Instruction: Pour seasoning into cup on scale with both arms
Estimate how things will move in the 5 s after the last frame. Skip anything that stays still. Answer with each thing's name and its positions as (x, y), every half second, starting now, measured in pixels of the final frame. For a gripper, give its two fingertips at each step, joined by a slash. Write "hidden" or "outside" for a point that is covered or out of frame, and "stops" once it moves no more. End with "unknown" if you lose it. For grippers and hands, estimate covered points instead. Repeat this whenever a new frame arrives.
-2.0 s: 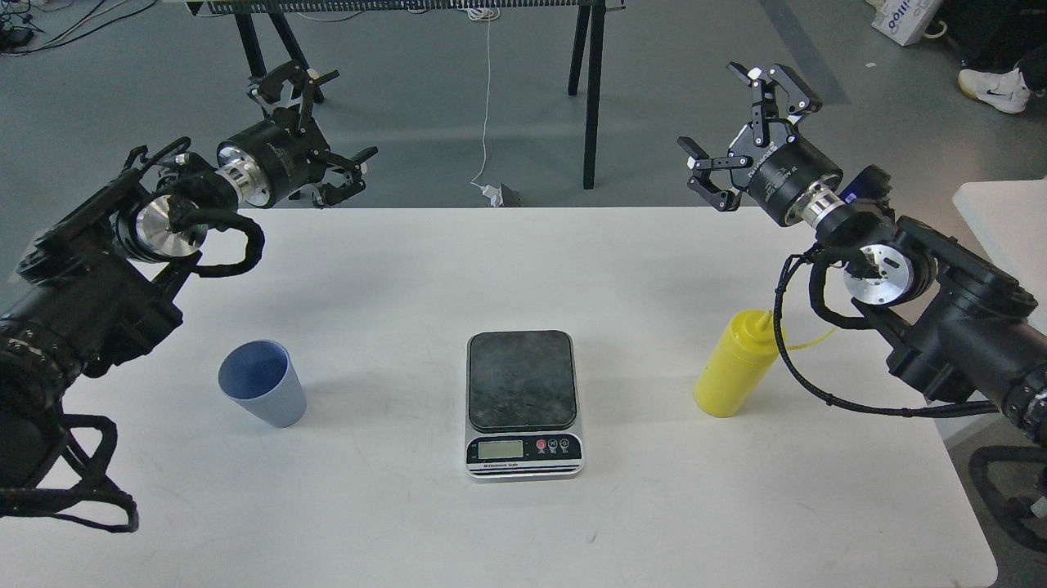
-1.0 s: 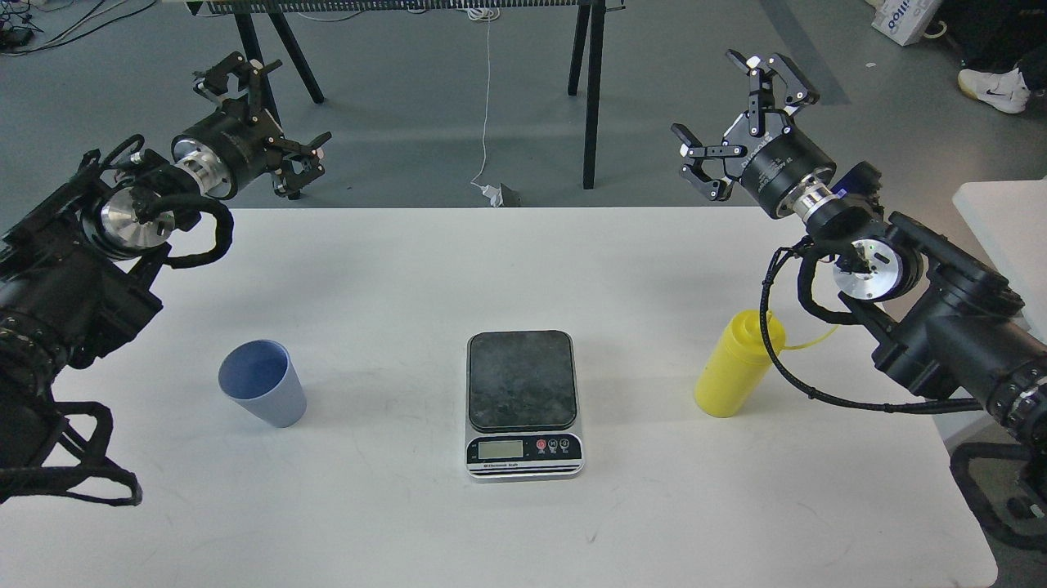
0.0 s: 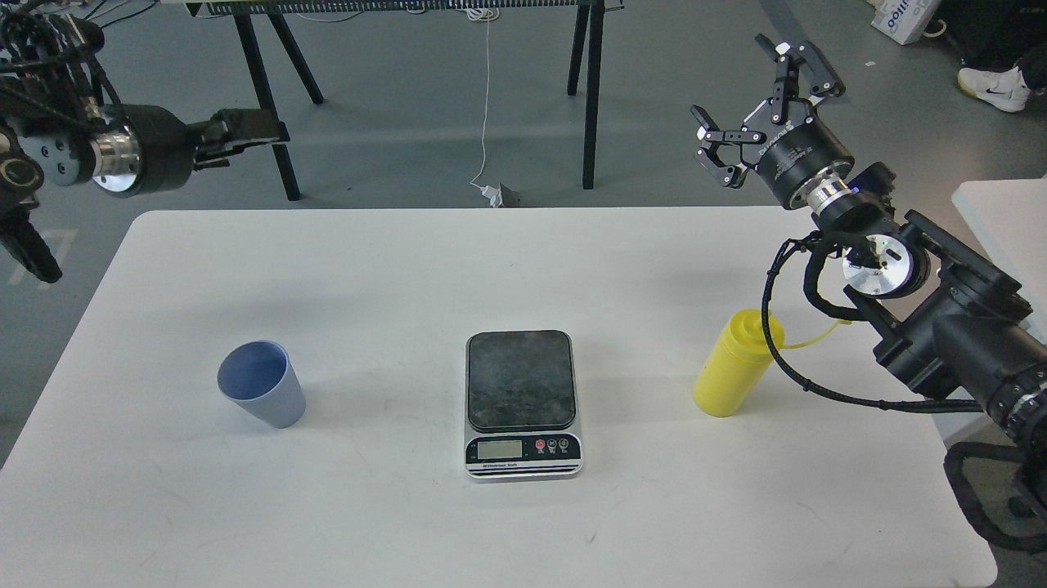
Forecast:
blue plastic cup: (263, 384) (263, 384) (263, 384) (263, 384) (263, 384) (263, 384) (263, 384) (263, 384) (310, 325) (429, 253) (519, 304)
robot's left gripper: (294, 156)/(235, 170) (252, 228)/(186, 217) (250, 291)/(200, 269) (288, 340)/(243, 315) (292, 353)/(248, 326) (277, 366)/(232, 339) (267, 378)/(230, 357) (264, 371)/(260, 369) (264, 352)/(263, 351) (444, 217)/(443, 216) (505, 294)/(504, 294)
robot's right gripper: (761, 39)/(701, 103) (760, 62)/(702, 123) (758, 66)/(700, 127) (752, 73)/(694, 133) (753, 79)/(695, 138) (747, 27)/(686, 92) (749, 23)/(687, 88) (749, 32)/(688, 96) (749, 34)/(688, 98) outside/(688, 24) outside/(692, 16)

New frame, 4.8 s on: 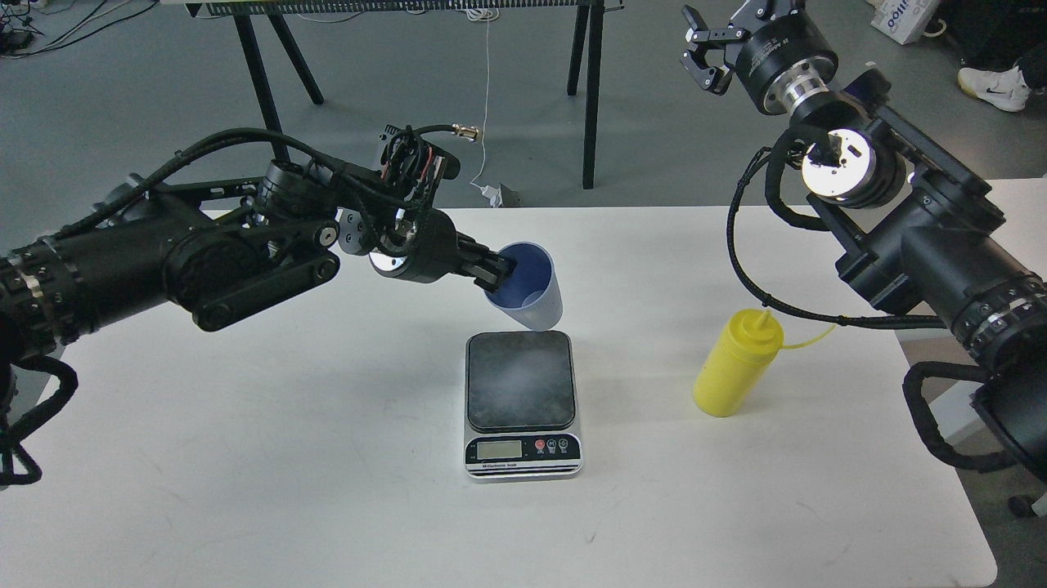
blue plastic cup: (525, 286) (509, 335) (509, 349) (515, 351) stops
robot's left gripper: (512, 273)/(511, 272) (499, 319)/(499, 318) (501, 340)/(497, 336) (508, 343)/(491, 325) (513, 222)/(460, 201) outside outside/(251, 58) (257, 13)/(259, 85) (254, 22)/(256, 94) (249, 45)/(250, 115) (248, 50)/(249, 119)
robot's right gripper: outside/(693, 4) outside/(693, 24) outside/(694, 30) outside/(694, 40) (719, 9)/(667, 77) outside (993, 13)/(908, 45) (923, 281)/(856, 313) (856, 392)/(799, 417) (807, 385)/(753, 412) (773, 375)/(721, 403)

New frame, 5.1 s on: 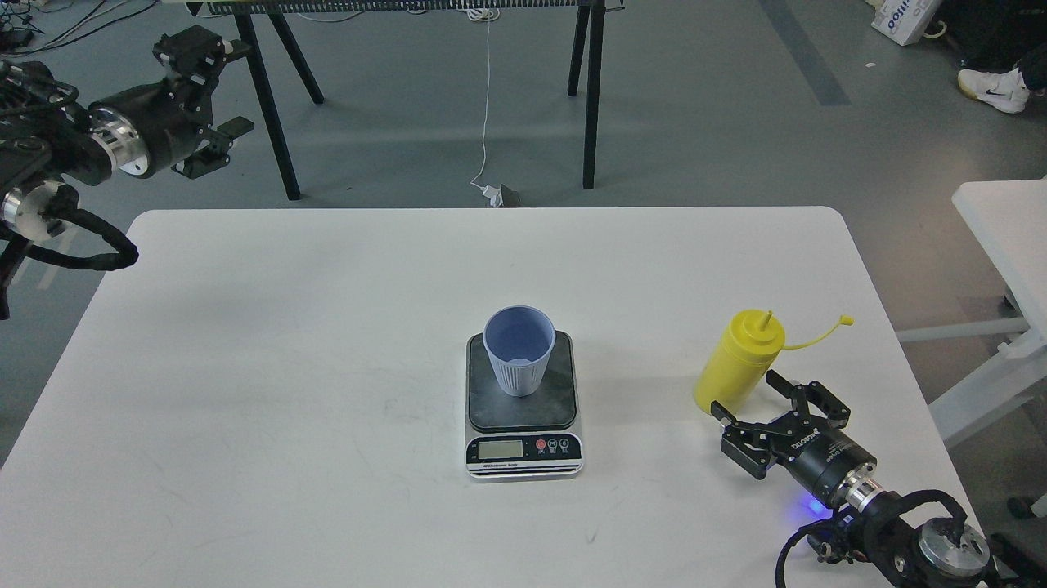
yellow squeeze bottle: (738, 363) (738, 363) (730, 359) (733, 185) (576, 144) (527, 181) (534, 205) (531, 163) (587, 8) (757, 182) (807, 306)
robot's left gripper: (248, 53)/(249, 122) (244, 64)/(246, 132) (243, 64)/(246, 132) (236, 57)/(244, 127) (183, 75)/(213, 144) (170, 97)/(206, 164) (170, 96)/(207, 163) (172, 96)/(209, 163) (133, 102)/(167, 170) (129, 108)/(157, 177) (135, 111)/(163, 179)
robot's right gripper: (769, 374)/(718, 401) (749, 362)/(700, 389) (709, 371)/(708, 371) (738, 203)/(737, 204) (584, 103)/(584, 105) (512, 130)/(514, 131) (530, 164)/(532, 164) (522, 163)/(523, 164) outside (782, 148)/(781, 148) (781, 320)/(777, 321)

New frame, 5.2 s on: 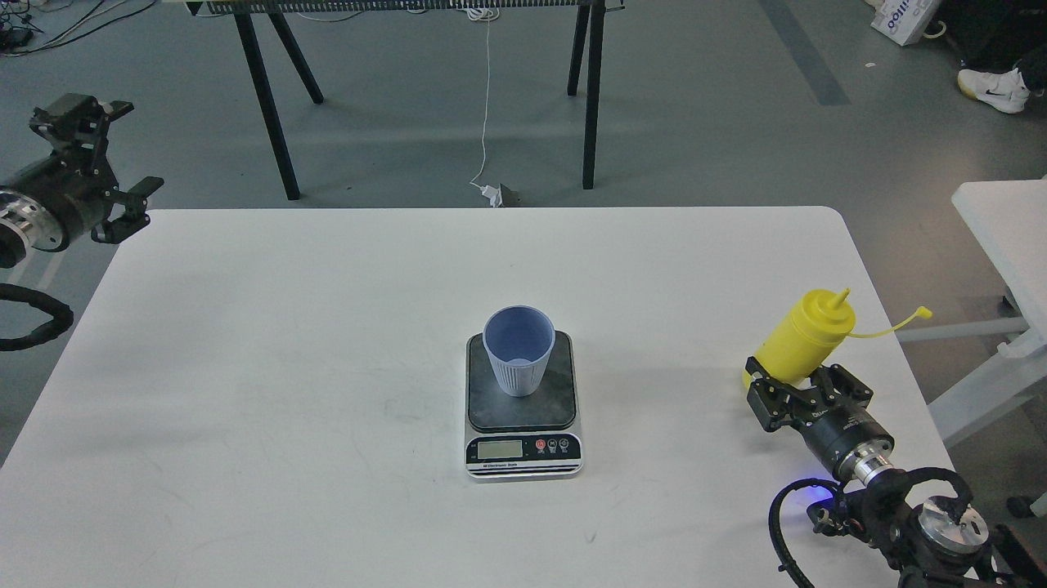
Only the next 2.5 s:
yellow squeeze bottle: (800, 341) (779, 351) (774, 354) stops
robot's left gripper: (130, 110)/(157, 179) (131, 112)/(158, 180) (129, 113)/(157, 181) (137, 116)/(164, 184) (151, 122)/(179, 189) (153, 124)/(184, 190)
robot's right gripper: (778, 349)/(767, 351) (784, 355)/(728, 370) (801, 357)/(742, 377) (894, 349)/(825, 378) (872, 137)/(803, 192) (829, 123)/(764, 173)

